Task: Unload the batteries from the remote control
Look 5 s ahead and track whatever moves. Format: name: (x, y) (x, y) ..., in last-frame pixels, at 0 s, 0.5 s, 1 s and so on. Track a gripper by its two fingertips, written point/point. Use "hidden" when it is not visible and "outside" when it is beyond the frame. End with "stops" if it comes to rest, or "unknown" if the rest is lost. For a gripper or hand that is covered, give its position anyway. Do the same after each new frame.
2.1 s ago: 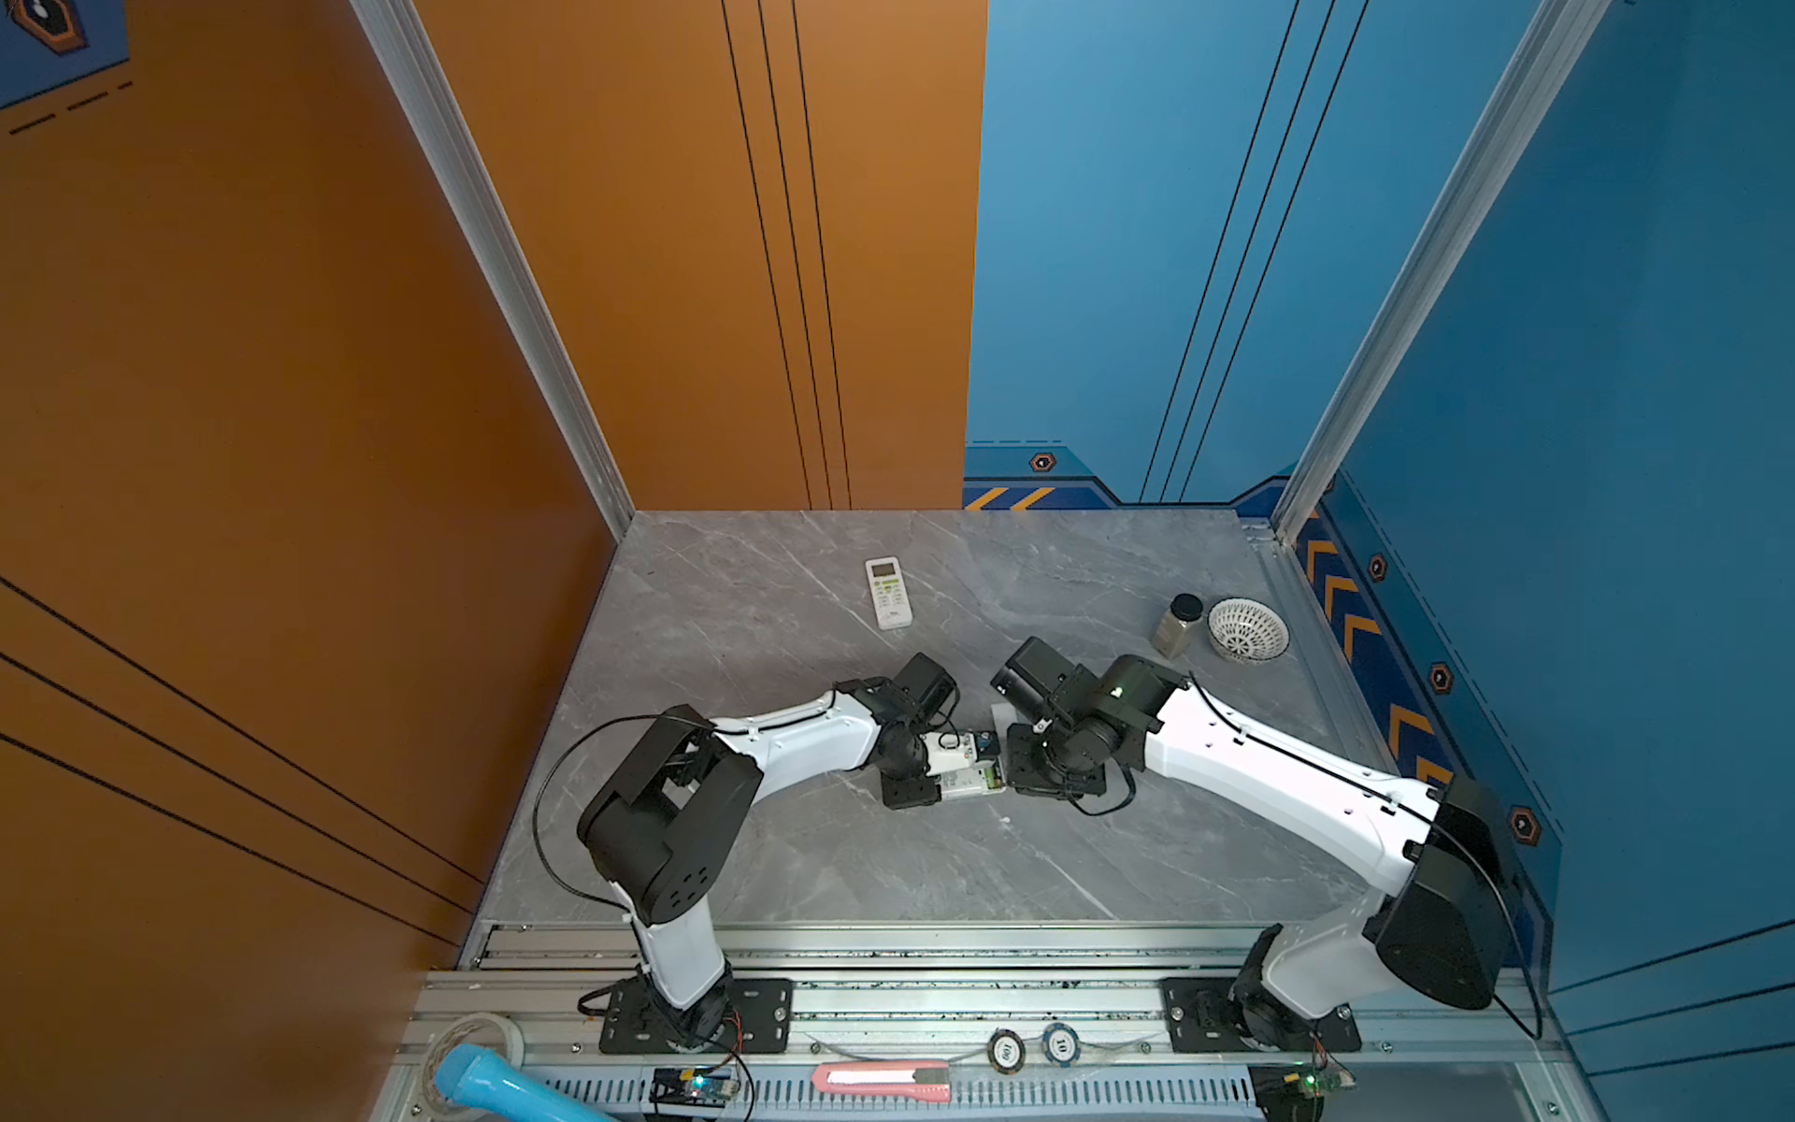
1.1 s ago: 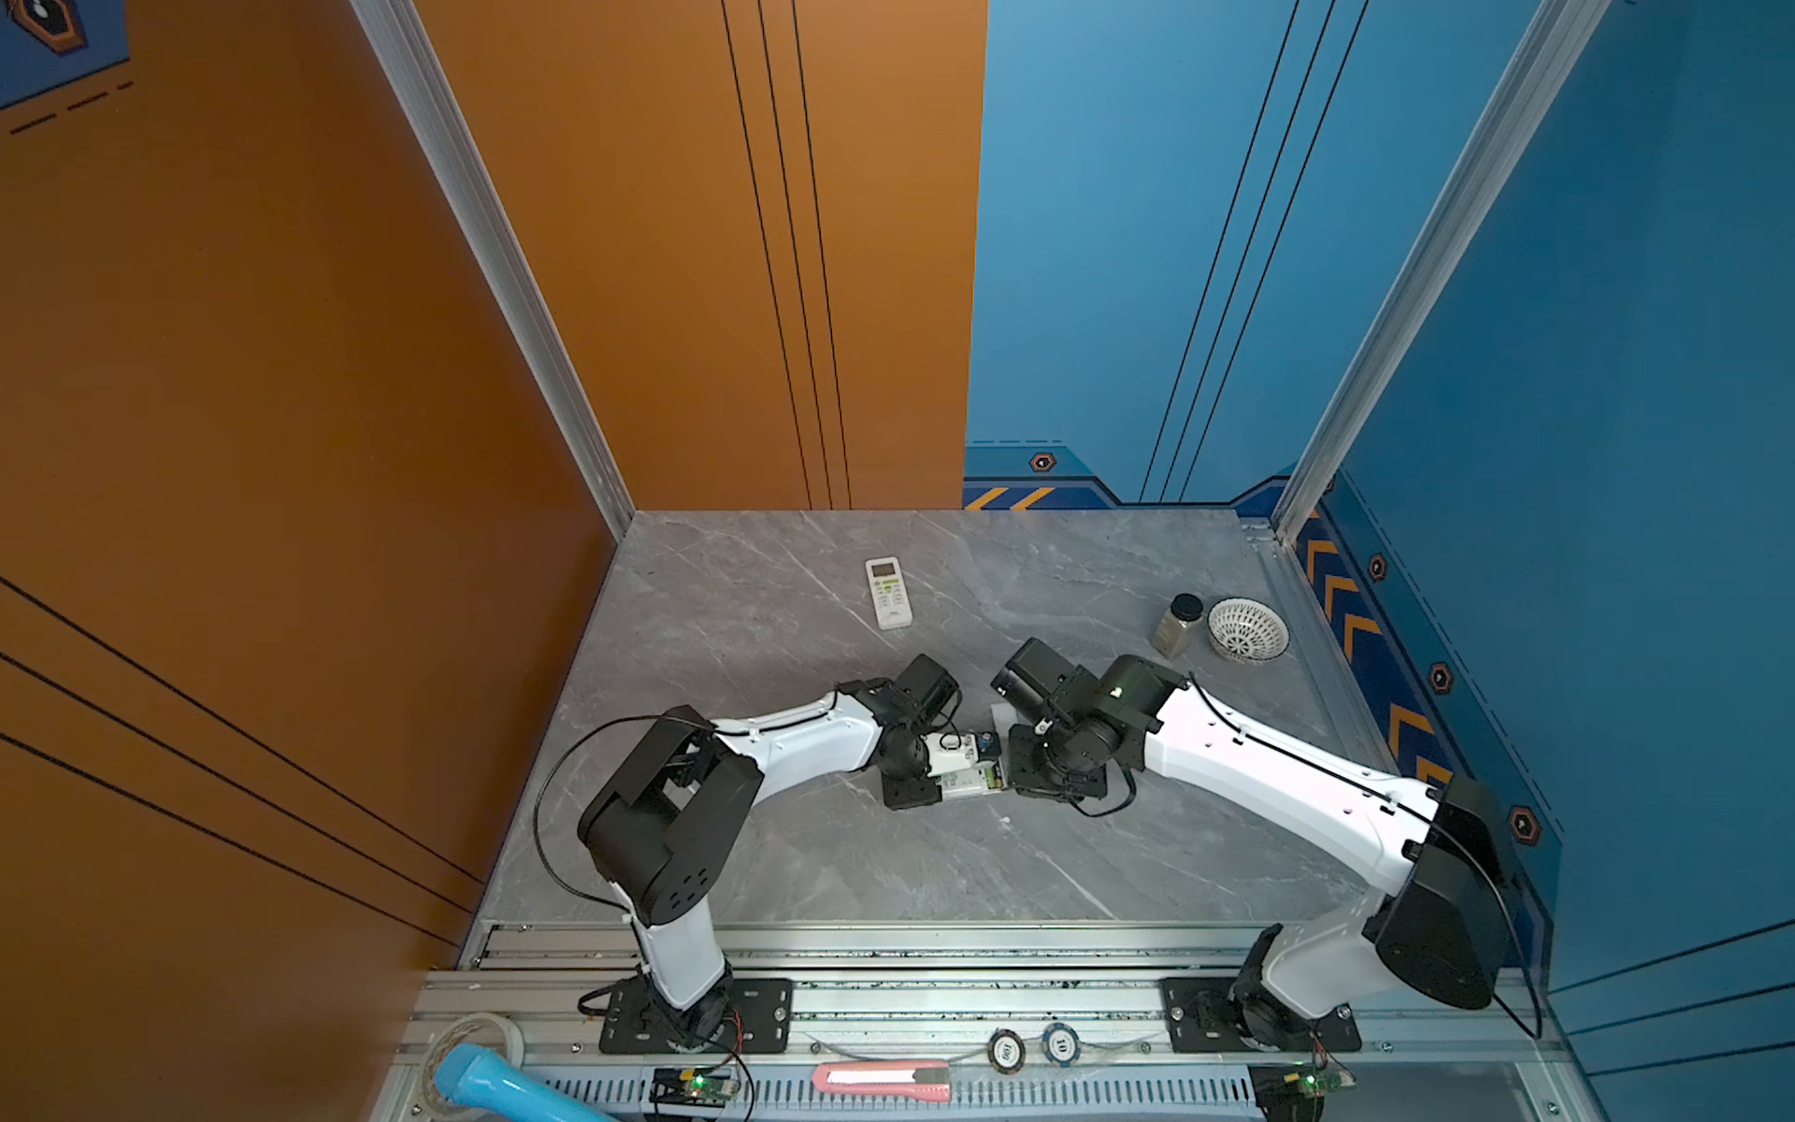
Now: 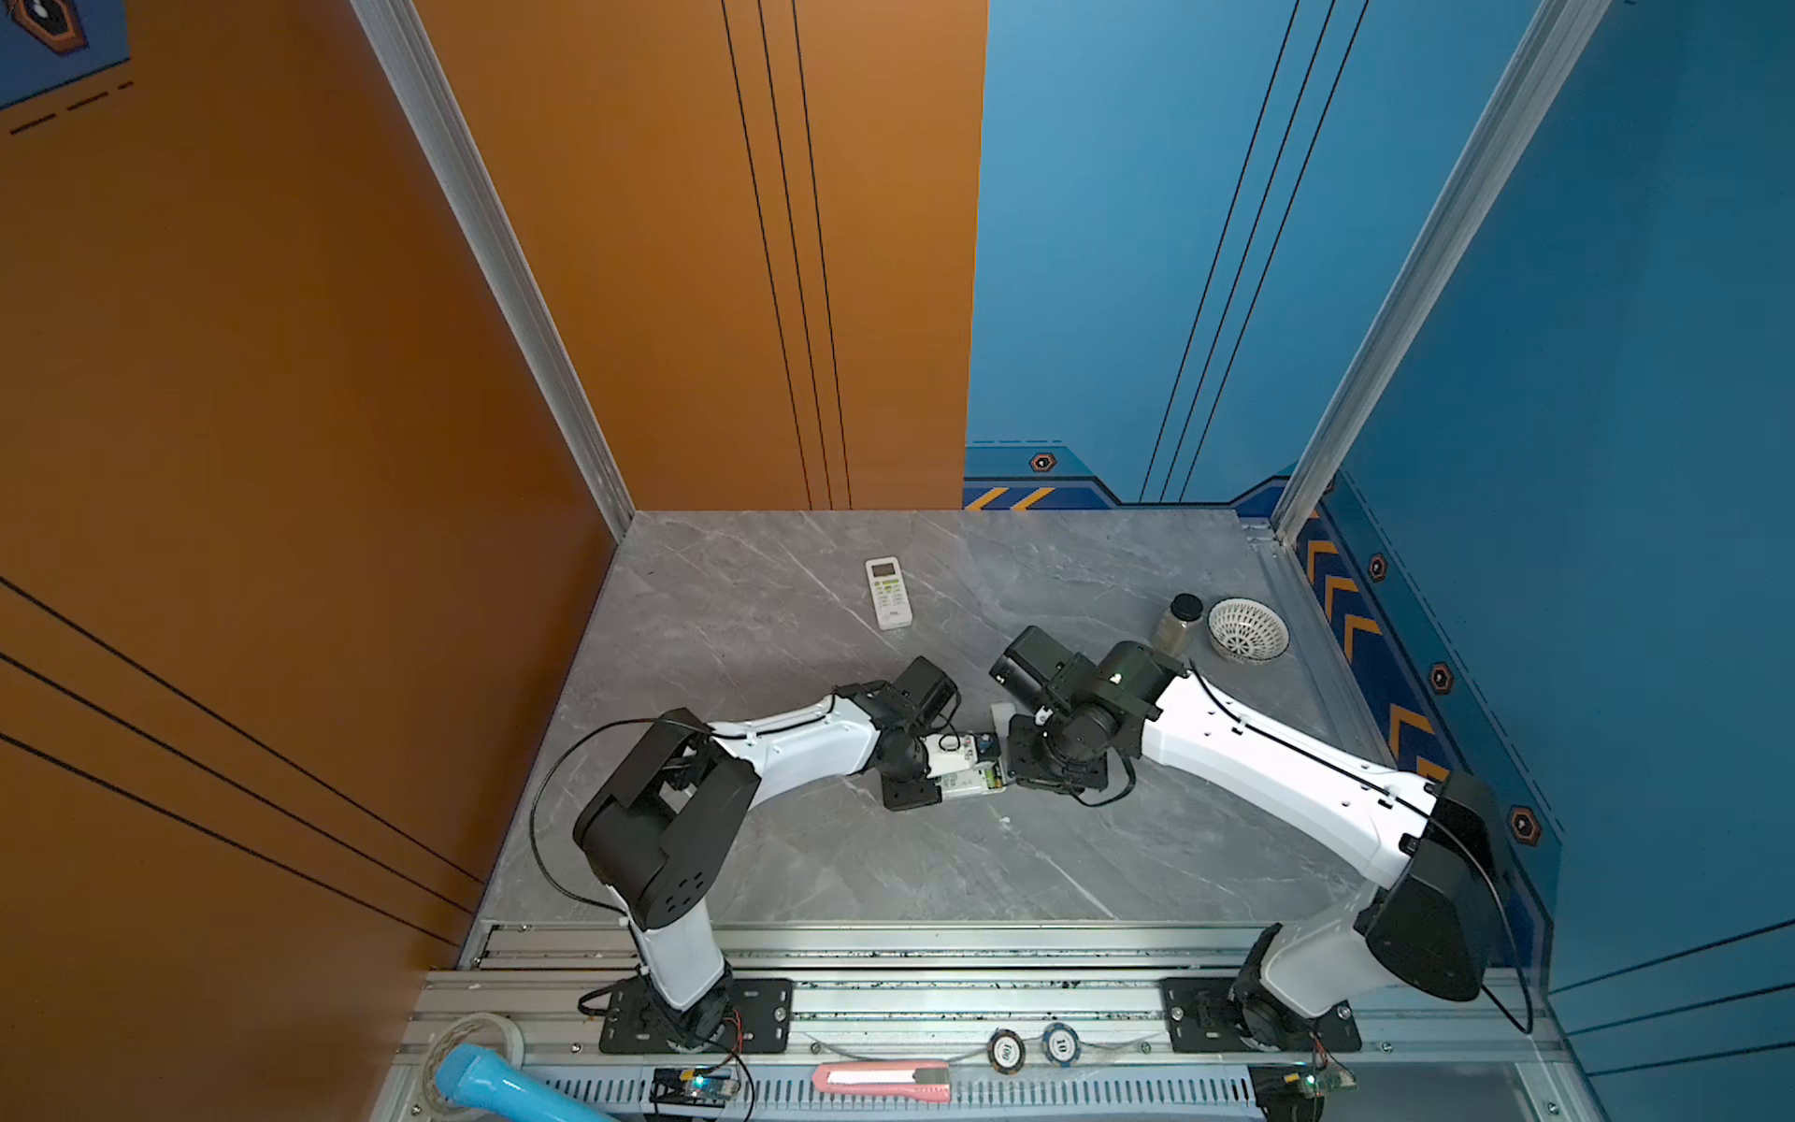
black screwdriver with yellow end: hidden hidden hidden hidden hidden hidden hidden (1022, 811) (1025, 773) (1063, 766) (1046, 789)
robot's right gripper: (1021, 778)/(1040, 781) (1018, 776)/(1038, 779) (1016, 774)/(1035, 777) (1007, 779)/(1026, 782) (1007, 780)/(1026, 782) (1003, 793)/(1022, 794) (1011, 807)/(1030, 808) (1017, 819)/(1035, 819) (1018, 776)/(1035, 776) (1071, 770)/(1087, 775) (1037, 794)/(1053, 798)

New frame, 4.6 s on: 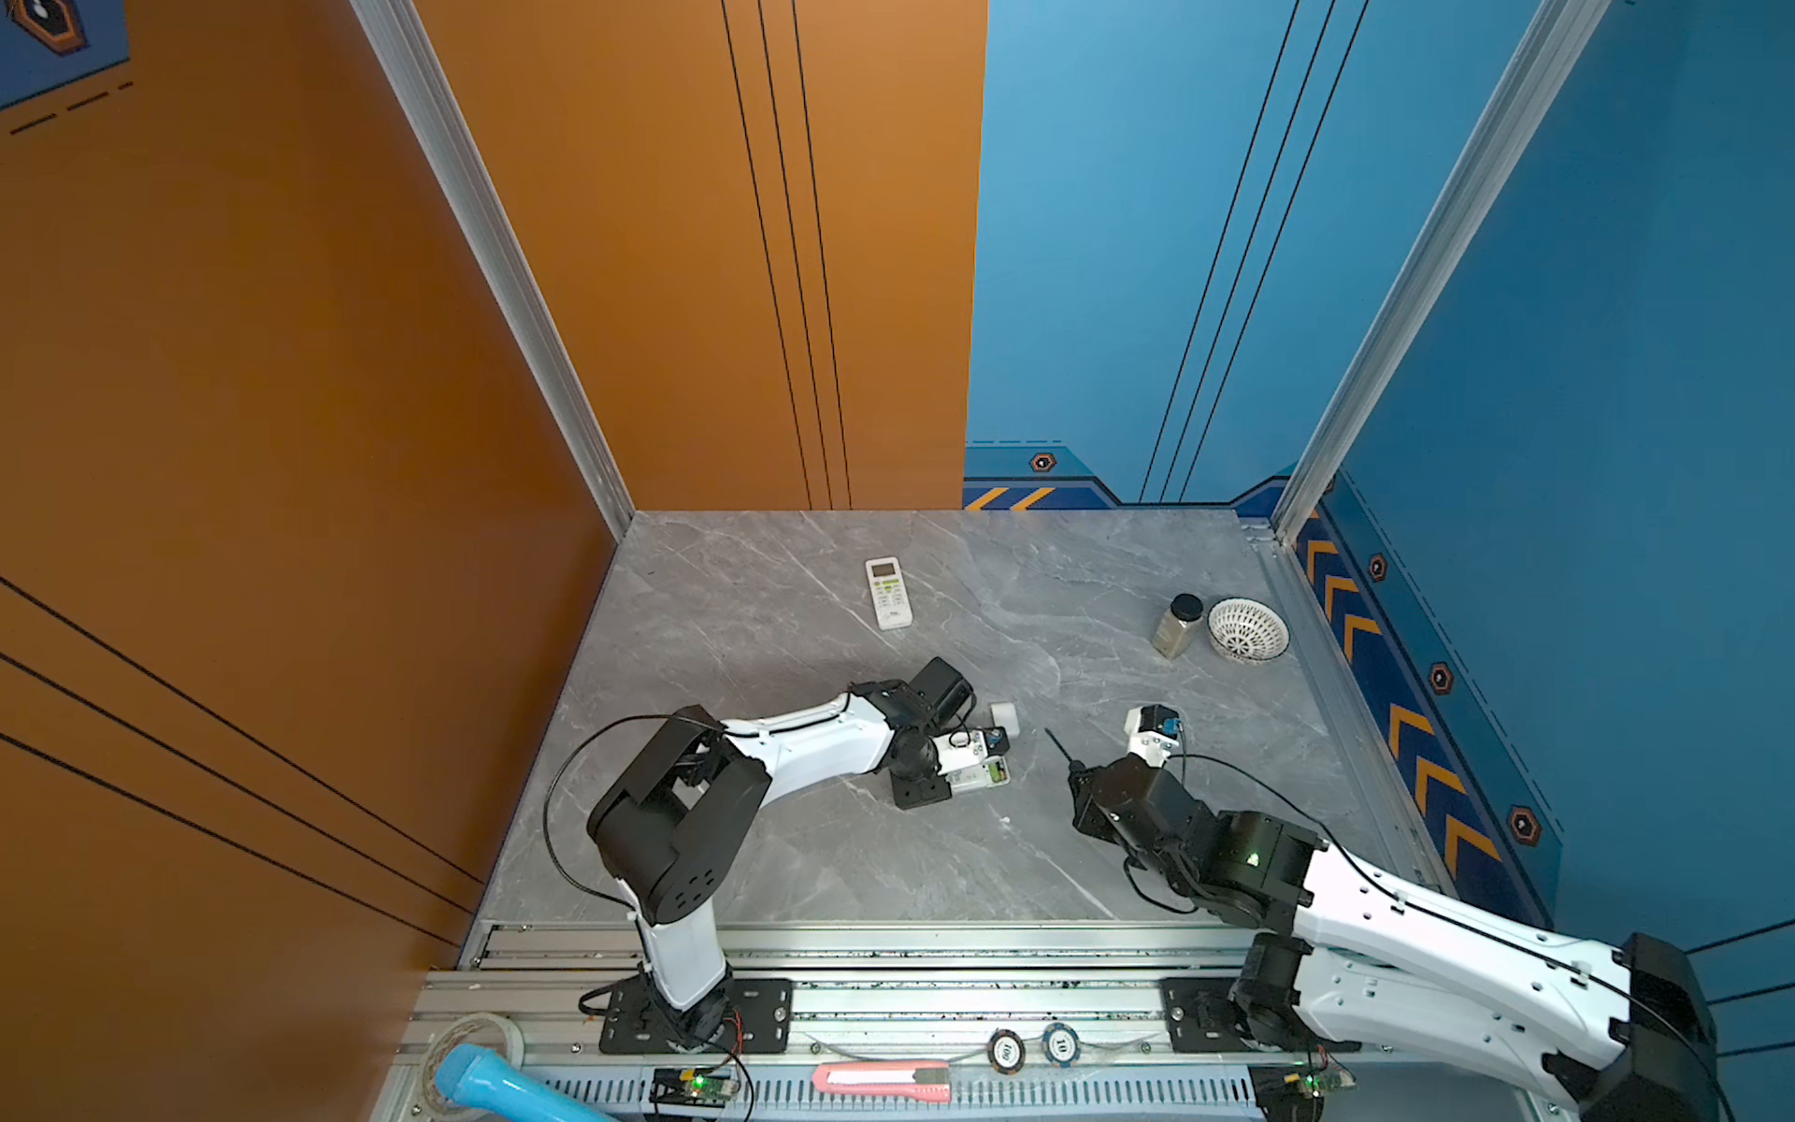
green battery: (996, 774) (996, 771) (996, 769) (996, 769) (994, 767) (991, 783) (980, 798) (962, 805) stops
black screwdriver with yellow end: (1077, 769) (1043, 789) (1041, 779) (1039, 773) hidden hidden hidden (1032, 774) (1024, 778) (1015, 782) (1007, 785)
robot's right gripper: (1072, 778)/(1088, 784) (1030, 791)/(1046, 796) (1028, 778)/(1044, 783) (1025, 771)/(1041, 776) (1016, 766)/(1032, 771) (1013, 771)/(1029, 775) (1015, 774)/(1032, 778) (1020, 775)/(1037, 780) (1016, 774)/(1033, 779) (1012, 773)/(1030, 777) (1002, 794)/(1019, 795)

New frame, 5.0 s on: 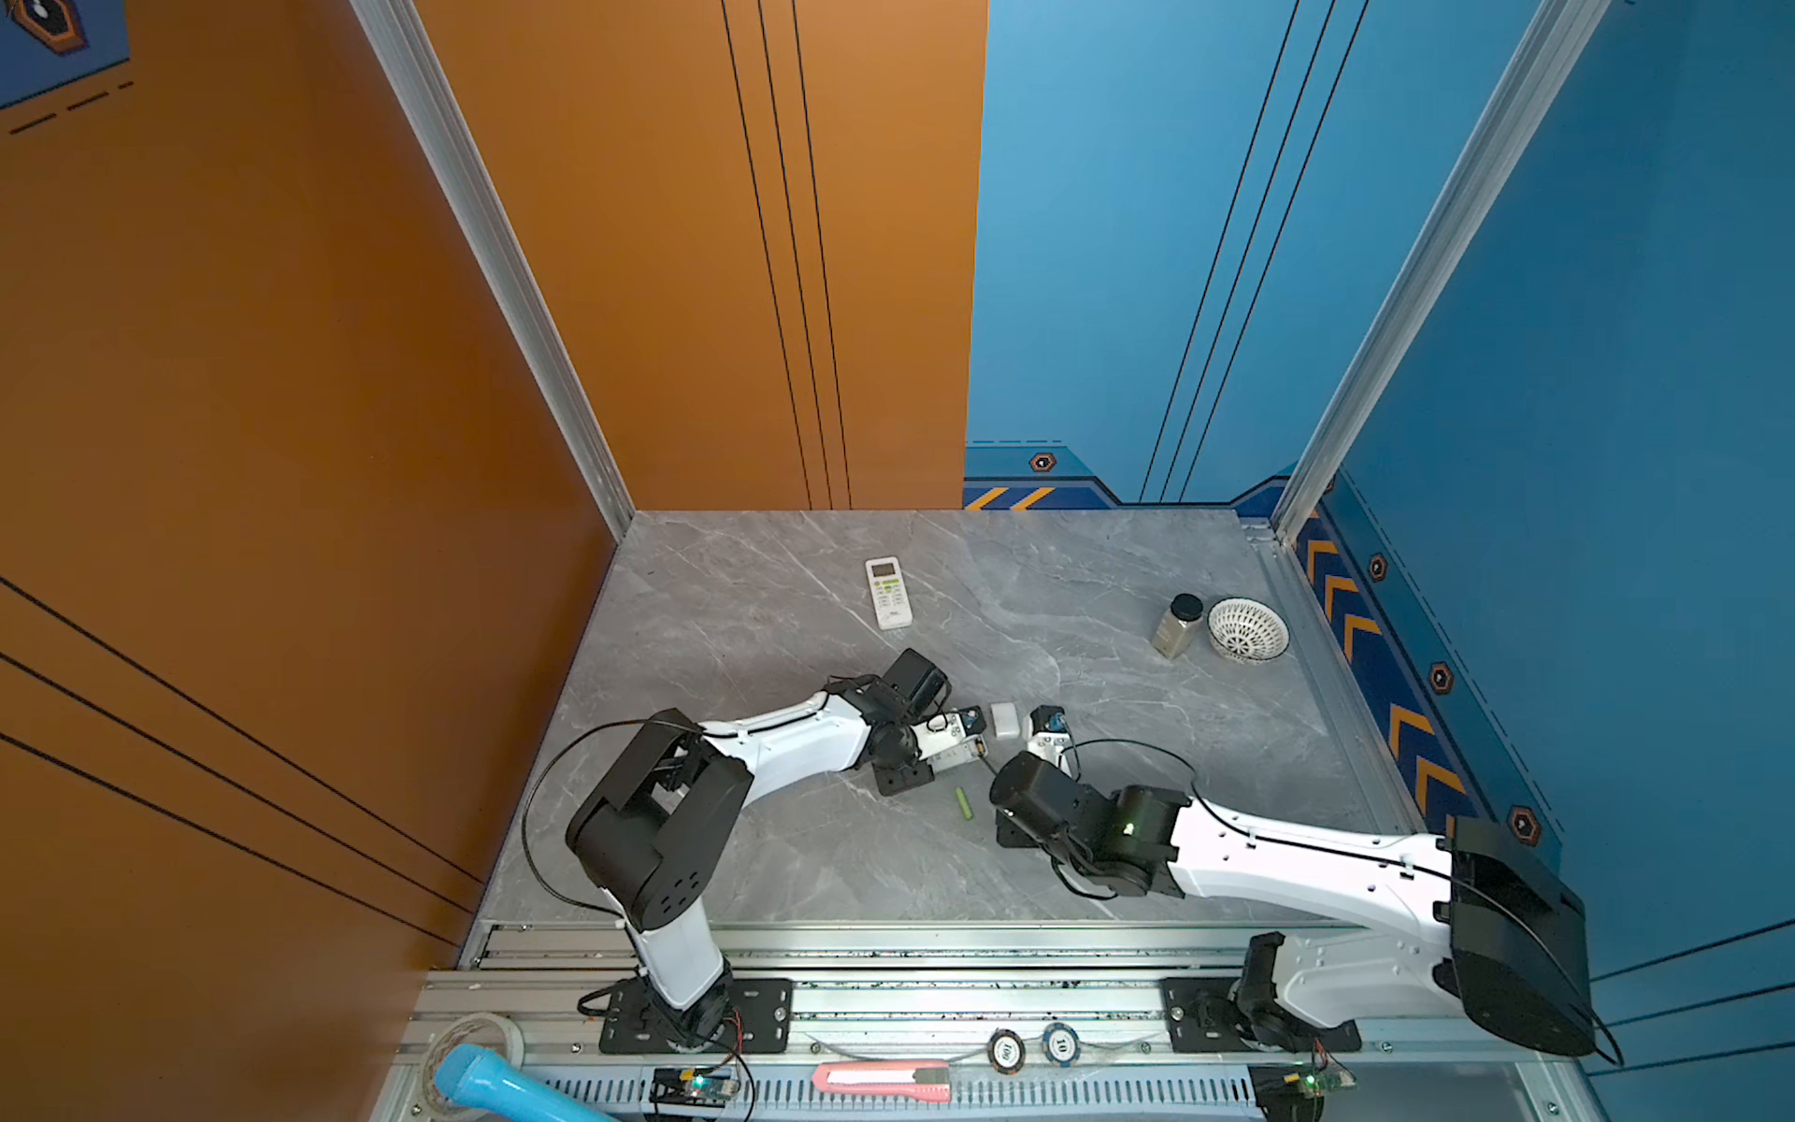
black battery: (973, 743) (974, 745) (981, 753) (982, 755) (982, 755) (982, 755) (982, 759) (982, 760) (988, 772) (999, 792) (1001, 788)
black screwdriver with yellow end: (1007, 785) (1011, 782) (1017, 773) (1022, 769) (1024, 780) (1022, 777) (1021, 776) (1021, 770) (1021, 763) hidden (1080, 741)
robot's right gripper: (1002, 794)/(1019, 795) (1005, 800)/(1023, 799) (1009, 781)/(1027, 780) (1025, 777)/(1042, 779) (1010, 779)/(1026, 782) (1009, 773)/(1026, 775) (1009, 778)/(1025, 781) (1009, 779)/(1026, 782) (998, 760)/(1016, 763) (998, 766)/(1016, 768) (1065, 740)/(1083, 745)

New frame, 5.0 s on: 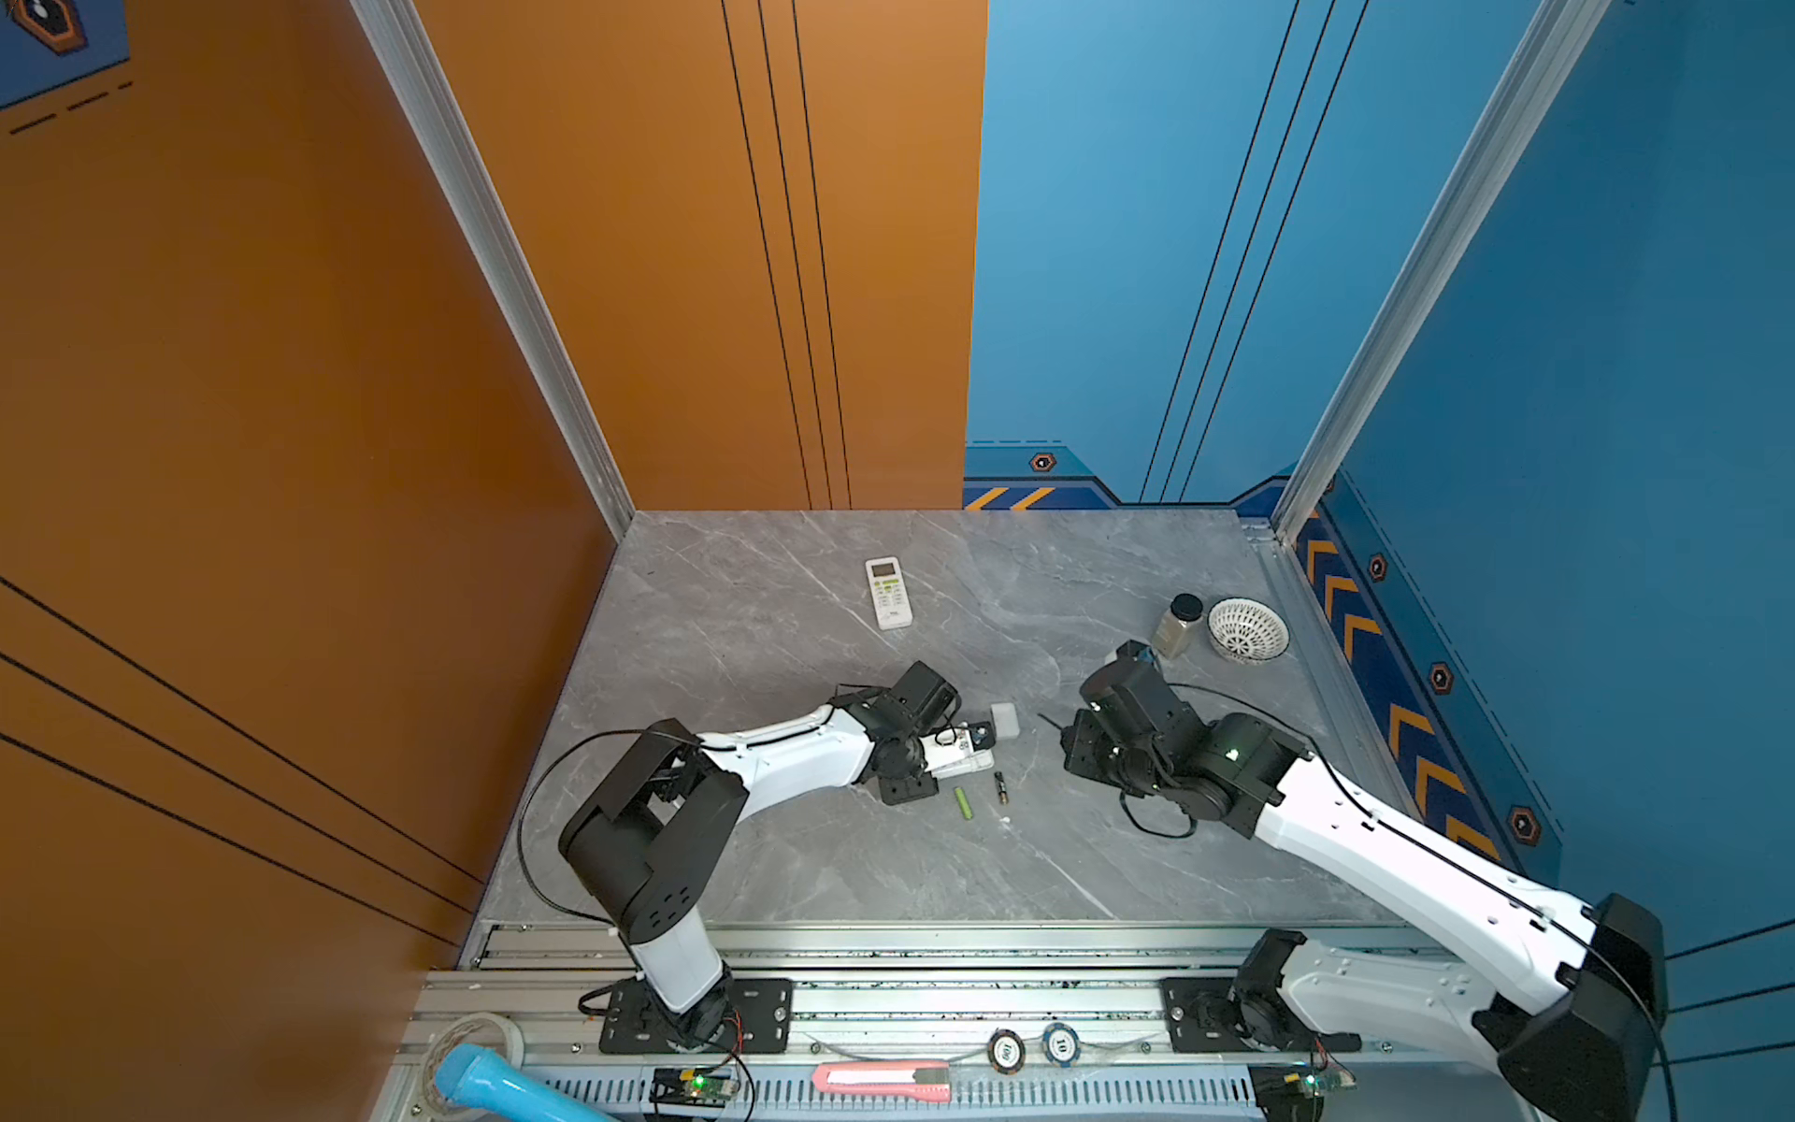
white remote control with display: (889, 592) (889, 592) hidden (889, 592) (889, 592) (889, 592) (887, 600) (892, 601) (914, 575) (928, 583) (941, 597)
black screwdriver with yellow end: (1080, 741) (1088, 755) (1074, 761) (1066, 769) (1043, 738) stops
robot's left gripper: (911, 743)/(921, 786) (905, 713)/(927, 777) (855, 605)/(913, 616) (844, 610)/(901, 601) (846, 596)/(901, 587) (870, 606)/(922, 597) (871, 609)/(904, 608) (882, 609)/(915, 604) (908, 598)/(935, 577) (921, 608)/(947, 584) (929, 622)/(953, 595)
robot's right gripper: (1065, 740)/(1082, 745) (1077, 756)/(1093, 762) (1060, 758)/(1114, 780) (1067, 730)/(1127, 756) (1054, 729)/(1117, 754) (1021, 724)/(1085, 743) (1064, 707)/(1124, 736) (1001, 684)/(1055, 707) (928, 632)/(971, 642) (921, 622)/(949, 630) (933, 621)/(940, 623)

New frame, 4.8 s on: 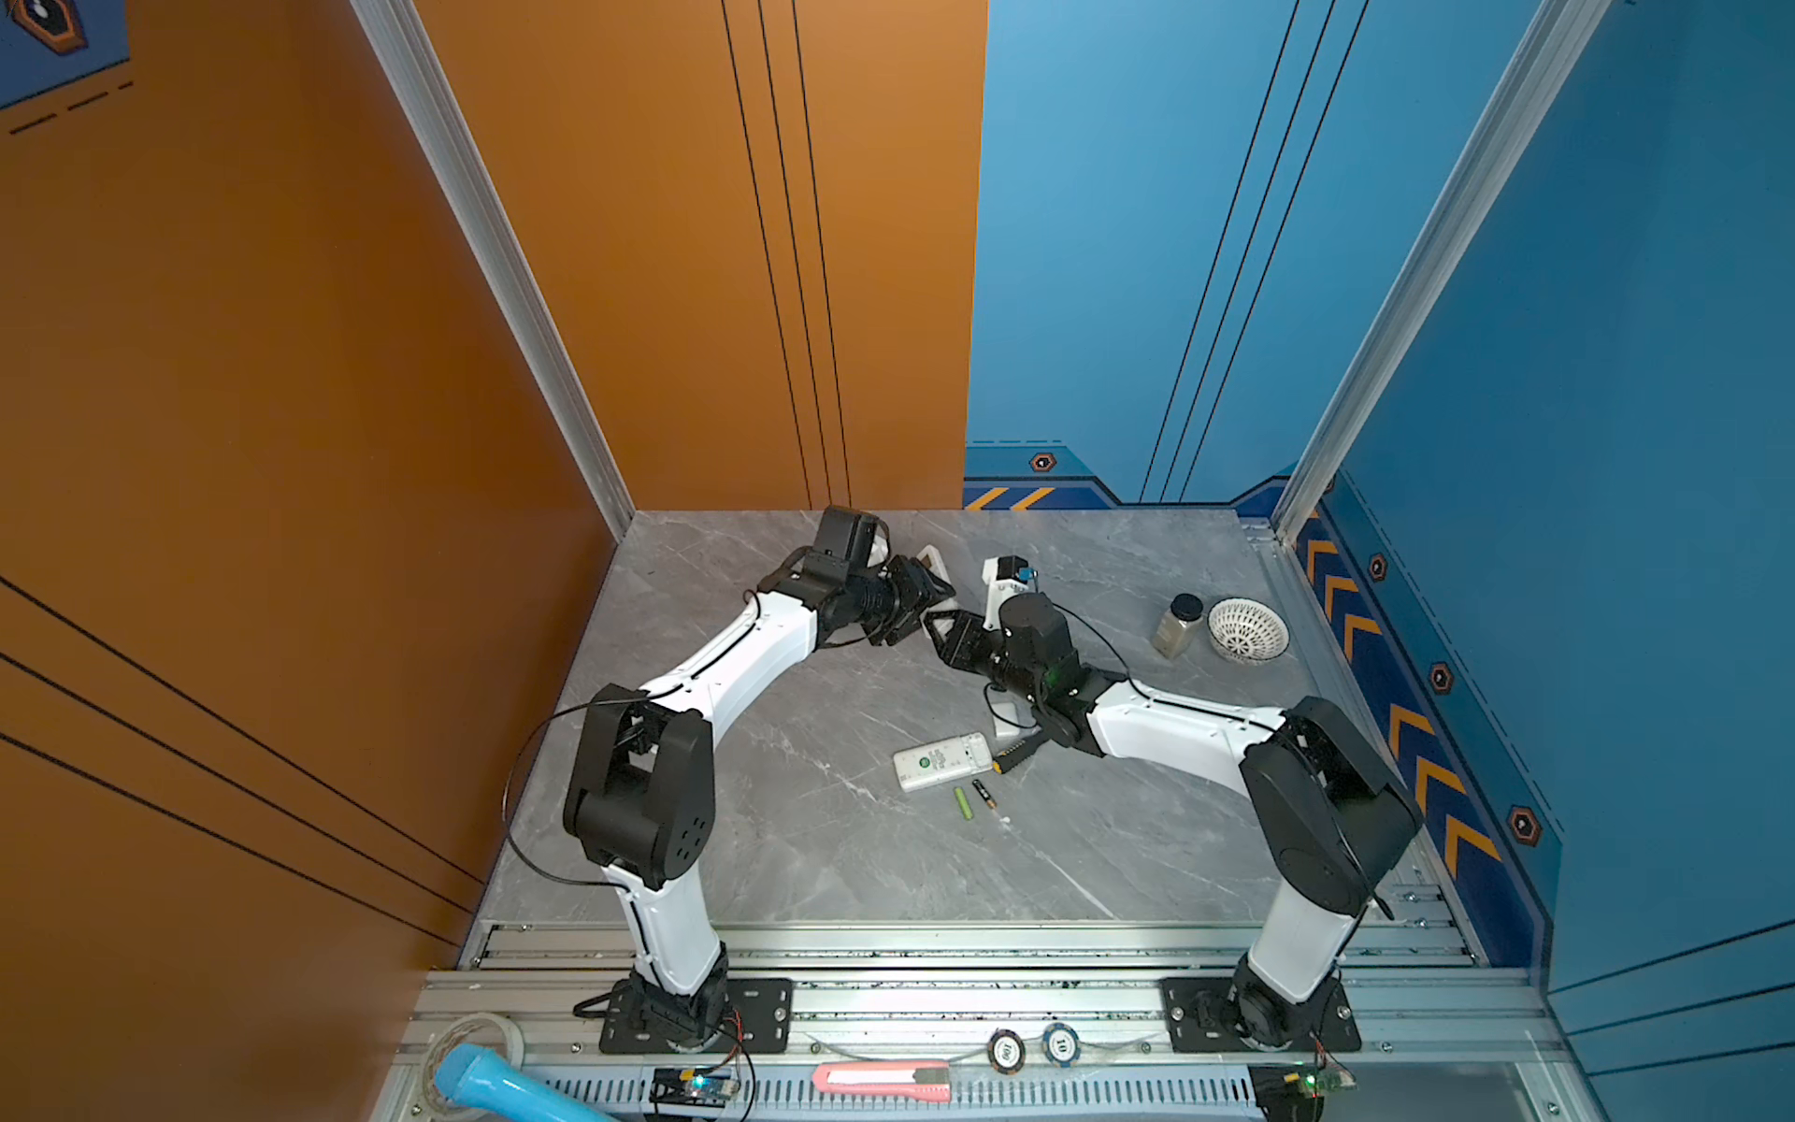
white remote control with display: (937, 589) (949, 614) (978, 622) (955, 640) (947, 662) (900, 626) (889, 639) (892, 637) (892, 637) (883, 643) (883, 650)
robot's left gripper: (929, 617)/(953, 592) (896, 602)/(929, 552) (917, 608)/(956, 557) (934, 628)/(952, 595) (938, 639)/(942, 629) (871, 597)/(875, 588) (866, 602)/(868, 596) (863, 597)/(865, 592) (862, 598)/(864, 592) (856, 606)/(859, 601) (858, 613)/(861, 608)
robot's right gripper: (927, 617)/(942, 622) (949, 641)/(958, 642) (1007, 662)/(1018, 654) (976, 679)/(986, 670) (966, 698)/(985, 671) (922, 718)/(988, 681) (893, 662)/(930, 688) (906, 656)/(931, 683) (910, 652)/(922, 667) stops

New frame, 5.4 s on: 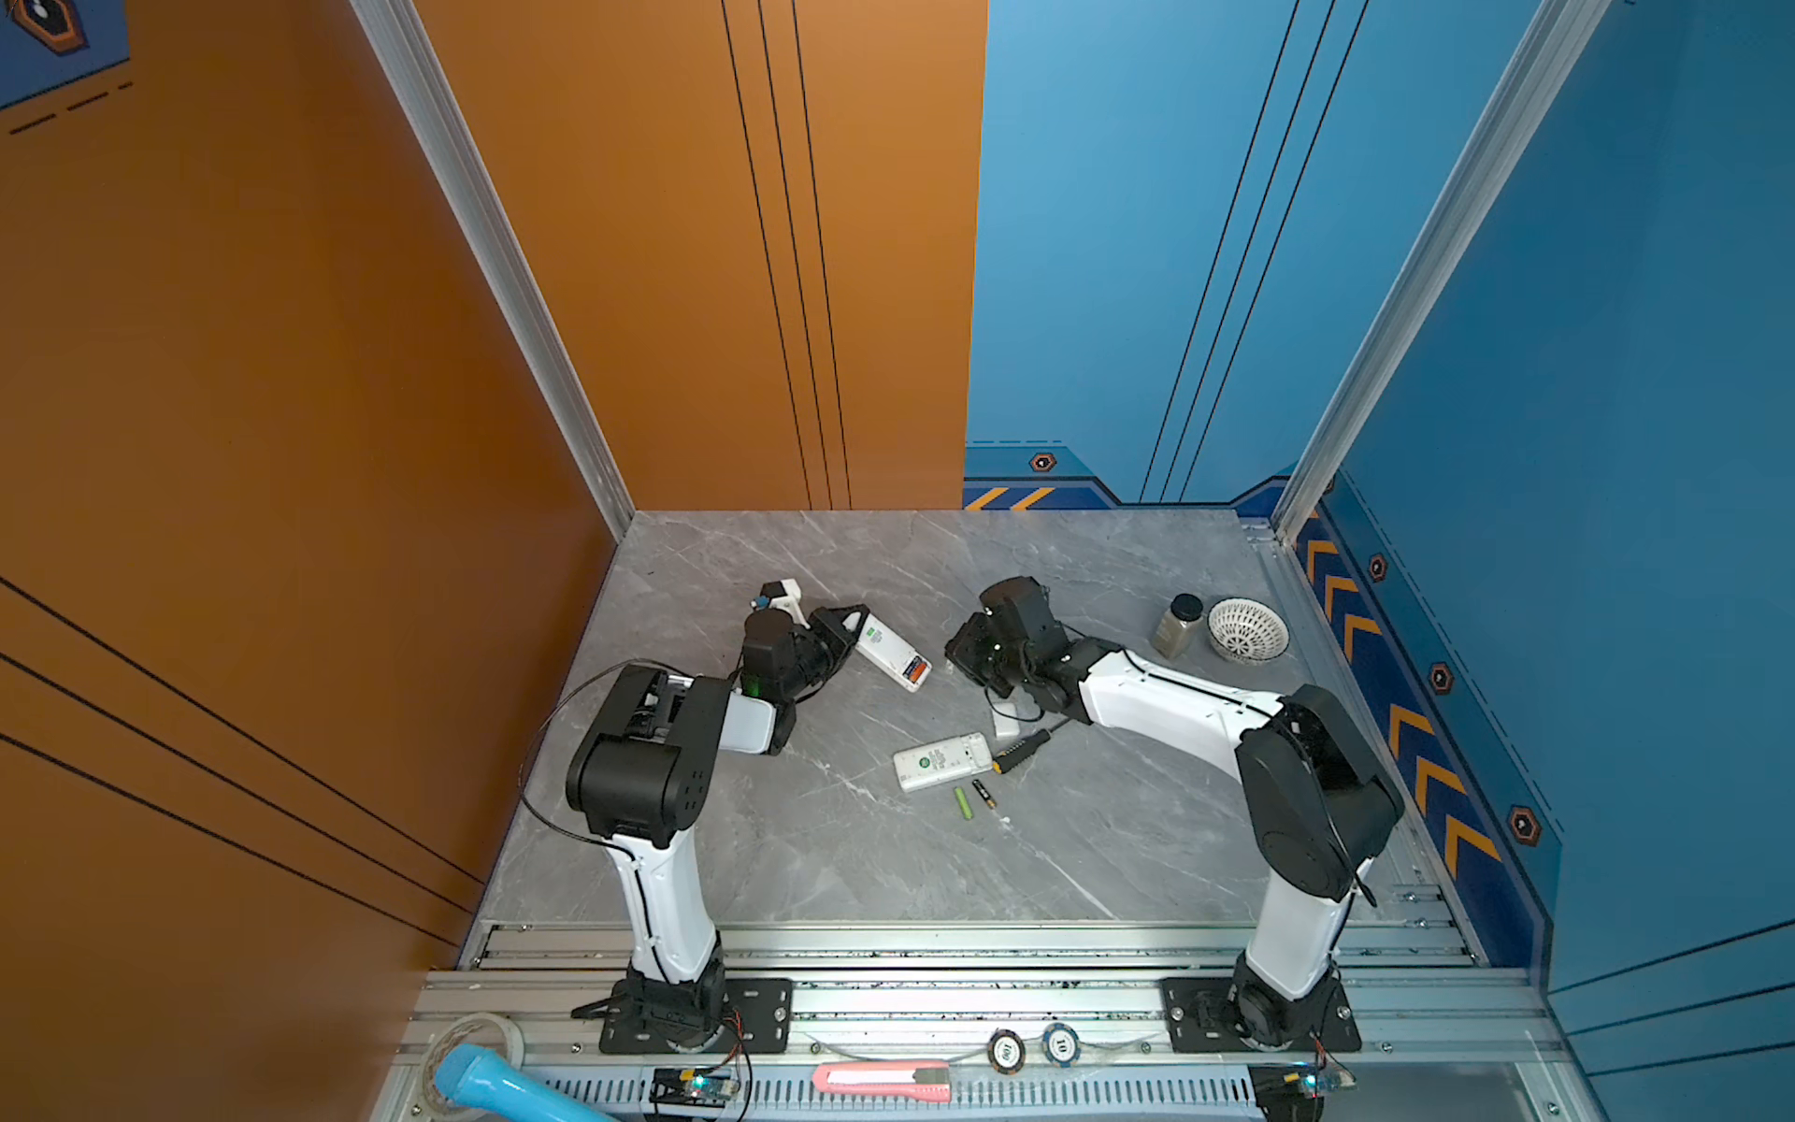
white remote control with display: (889, 651) (917, 682) (912, 704) stops
robot's left gripper: (864, 615)/(868, 610) (891, 647)/(895, 642) (866, 685)/(886, 657) (815, 722)/(857, 681) (789, 684)/(852, 662) (804, 689)/(871, 679) (815, 680)/(882, 672) (842, 684)/(905, 673) (845, 685)/(908, 675) (845, 686)/(909, 675) (860, 685)/(920, 670)
robot's right gripper: (950, 646)/(953, 649) (1003, 667)/(1008, 668) (995, 651)/(1044, 662) (1007, 698)/(1054, 726) (1003, 741)/(1033, 766) (1018, 745)/(1041, 767) (1034, 757)/(1045, 766) (1048, 761)/(1066, 773) (1024, 752)/(1061, 775) (1028, 771)/(1054, 787) (1053, 780)/(1069, 789)

